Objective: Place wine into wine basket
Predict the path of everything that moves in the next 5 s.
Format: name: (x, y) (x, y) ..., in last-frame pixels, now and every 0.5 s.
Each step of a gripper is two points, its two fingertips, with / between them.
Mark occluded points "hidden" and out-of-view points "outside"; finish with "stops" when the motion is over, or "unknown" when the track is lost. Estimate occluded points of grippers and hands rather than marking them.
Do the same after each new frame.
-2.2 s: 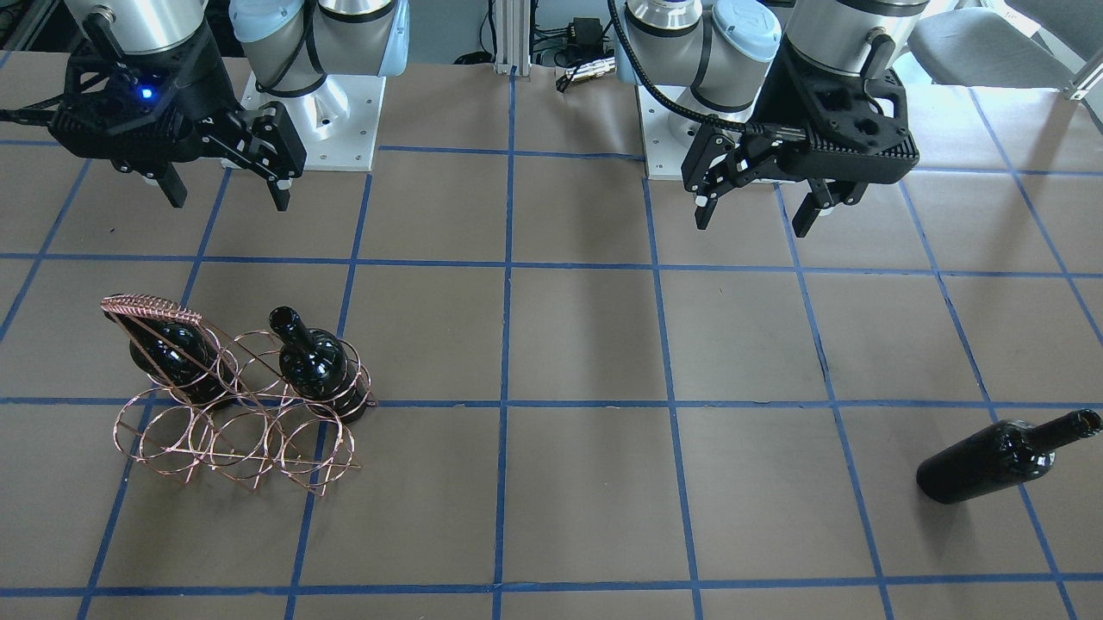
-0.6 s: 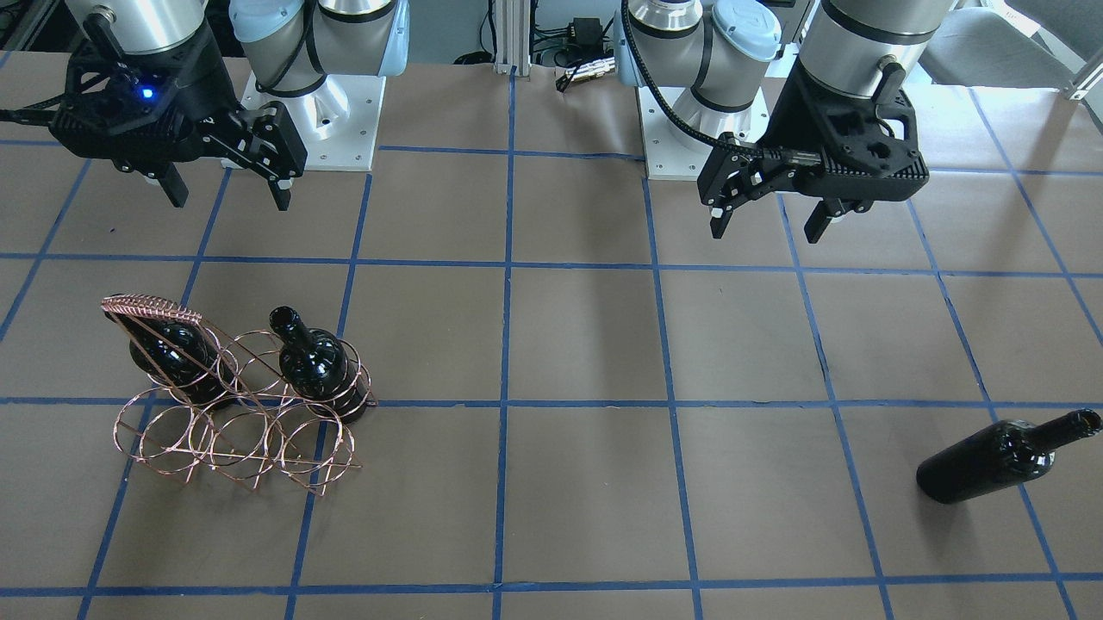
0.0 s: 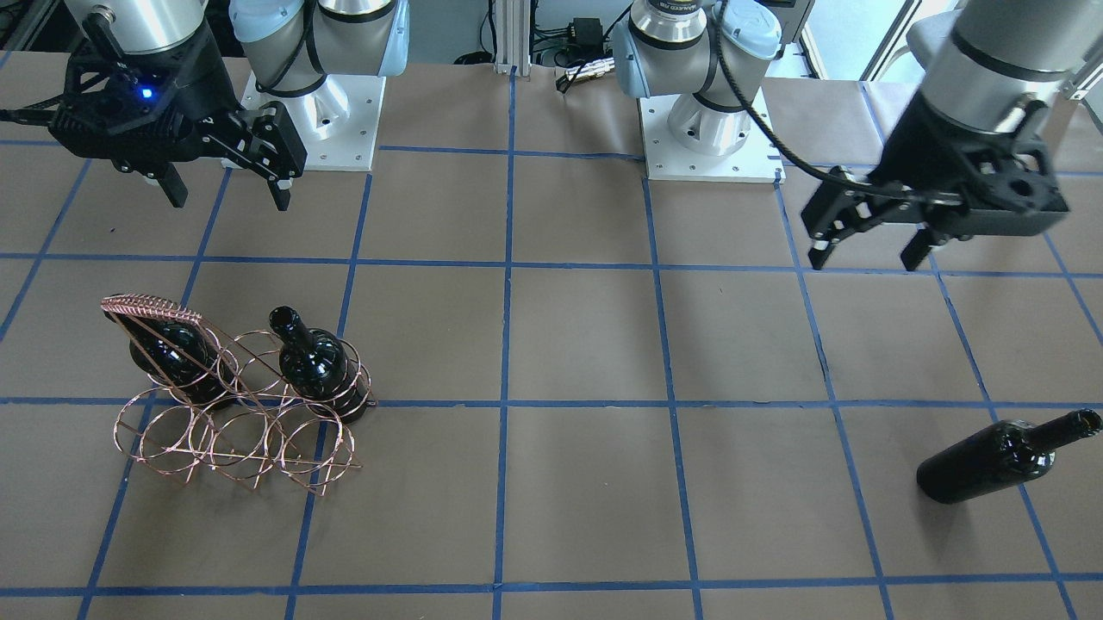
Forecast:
dark wine bottle: (1000, 458) (1000, 458) (1000, 458) (1000, 458) (1000, 458) (1000, 458) (983, 456) (967, 454) (876, 425) (757, 386) (654, 350)
robot's left gripper: (924, 269)/(839, 268) (1088, 323)/(1001, 318) outside/(1047, 391) outside/(1041, 434) (1096, 447)/(1030, 438) (1071, 433)/(1030, 428) (1071, 428)/(1043, 425) (1061, 422)/(1033, 419) (933, 401)/(905, 400) (761, 347)/(733, 346) (657, 291)/(631, 289)

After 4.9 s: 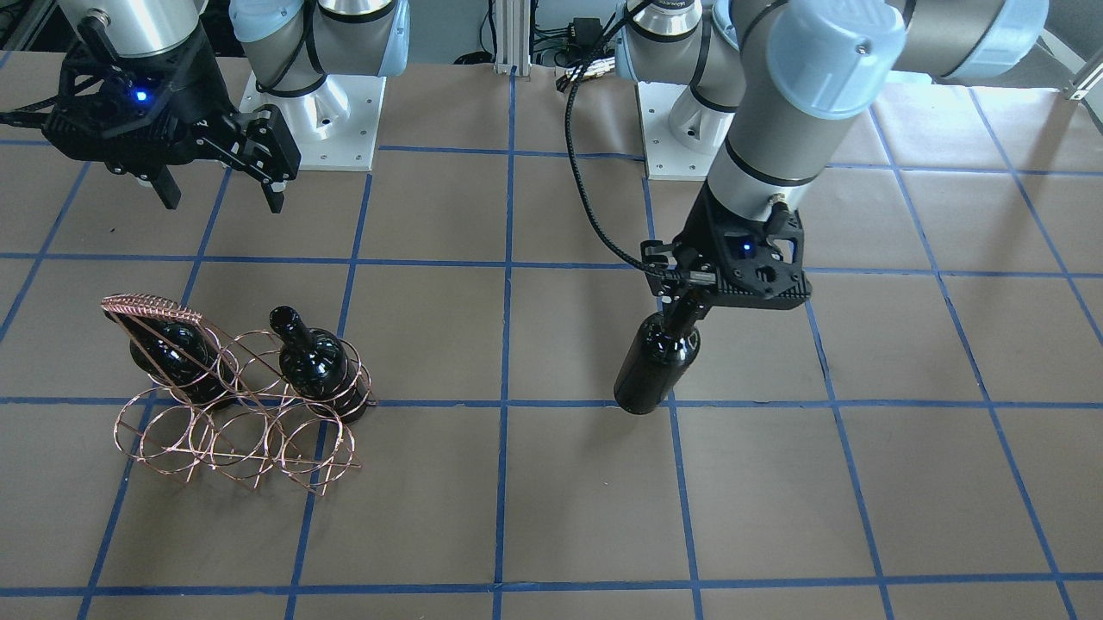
dark wine bottle: (660, 355) (630, 332) (601, 310) stops
robot's left gripper: (671, 298)/(645, 296) (624, 275)/(599, 273) (625, 272)/(601, 270) (634, 271)/(599, 270) (690, 250)/(611, 249) (794, 185)/(707, 192) (872, 168)/(783, 173) (968, 167)/(877, 168) (1017, 179)/(926, 175) (1009, 197)/(923, 193) (1012, 203)/(926, 200)
robot's right gripper: (274, 208)/(178, 203) (275, 208)/(179, 203) (275, 207)/(180, 203) (278, 207)/(183, 203) (308, 205)/(215, 198) (429, 206)/(343, 197) (574, 227)/(496, 218) (646, 240)/(573, 229) (649, 256)/(579, 245) (645, 270)/(579, 259) (643, 276)/(585, 266)

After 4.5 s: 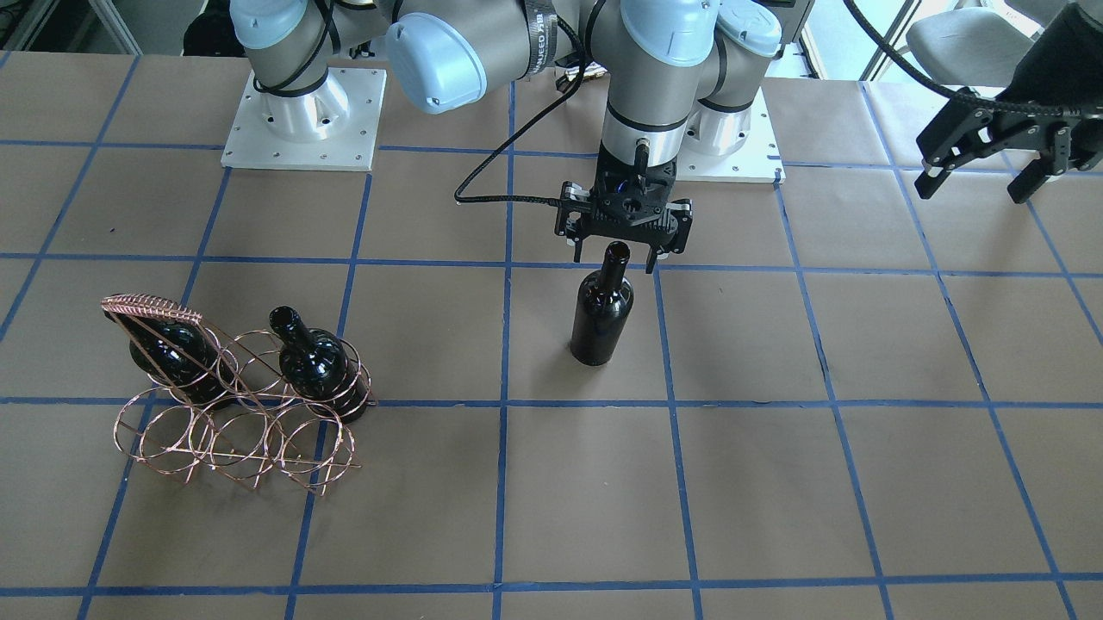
dark wine bottle: (601, 310) (601, 310) (601, 309) (599, 307) (589, 301) (479, 252) (351, 267) (223, 284) (196, 296) (210, 306) (219, 314)
robot's left gripper: (1008, 196)/(922, 193) (1012, 203)/(926, 200) (994, 210)/(912, 206) (1001, 220)/(918, 218) (992, 221)/(910, 219) (987, 221)/(907, 219) (974, 224)/(894, 221) (921, 223)/(838, 216) (845, 222)/(763, 210) (783, 216)/(703, 202) (753, 215)/(675, 200)
robot's right gripper: (645, 269)/(579, 258) (643, 276)/(584, 266) (634, 277)/(590, 270) (624, 277)/(600, 273) (612, 266)/(587, 262) (478, 202)/(448, 198) (270, 185)/(237, 178) (160, 213)/(127, 207) (168, 244)/(137, 236) (183, 256)/(153, 248) (198, 266)/(169, 259)

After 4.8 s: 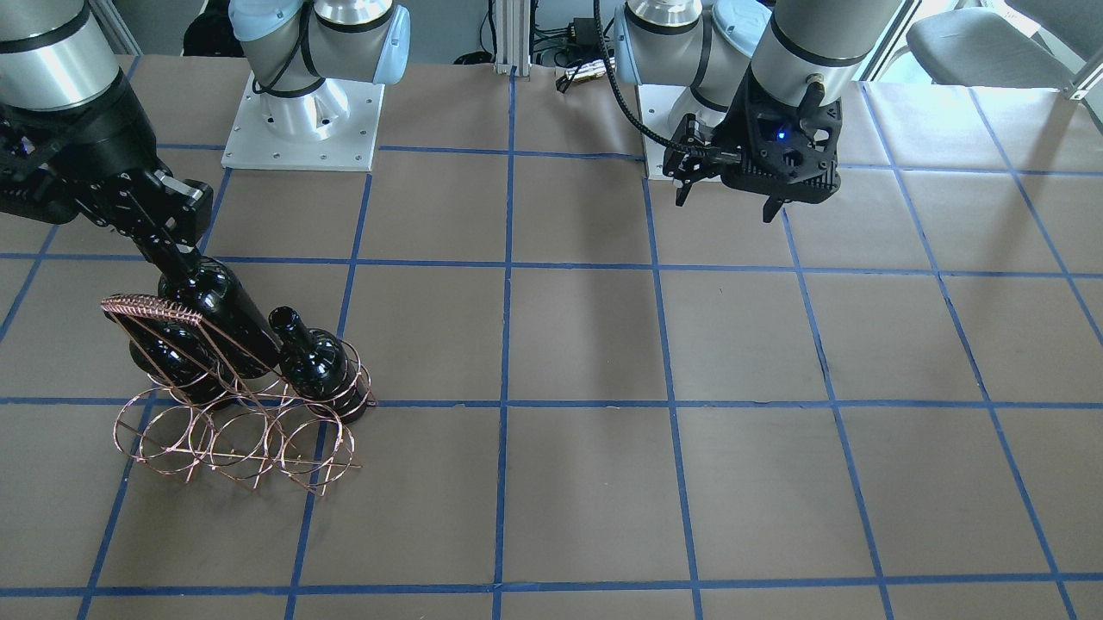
dark wine bottle: (217, 312) (221, 317) (224, 323) (228, 328) (231, 333) (236, 340) (241, 349) (247, 357) stops
robot's left gripper: (762, 215)/(683, 200) (741, 214)/(664, 200) (721, 221)/(645, 209) (718, 226)/(642, 216) (730, 235)/(651, 226) (751, 238)/(670, 231) (761, 238)/(680, 232) (764, 233)/(683, 227) (765, 232)/(683, 226) (768, 232)/(687, 226) (780, 228)/(697, 223)
robot's right gripper: (188, 261)/(159, 254) (203, 270)/(173, 264) (196, 273)/(166, 267) (195, 275)/(165, 270) (203, 279)/(174, 275) (213, 305)/(185, 300) (226, 321)/(199, 317) (231, 324)/(205, 320) (235, 326)/(209, 321) (231, 303)/(156, 291) (255, 212)/(164, 201)

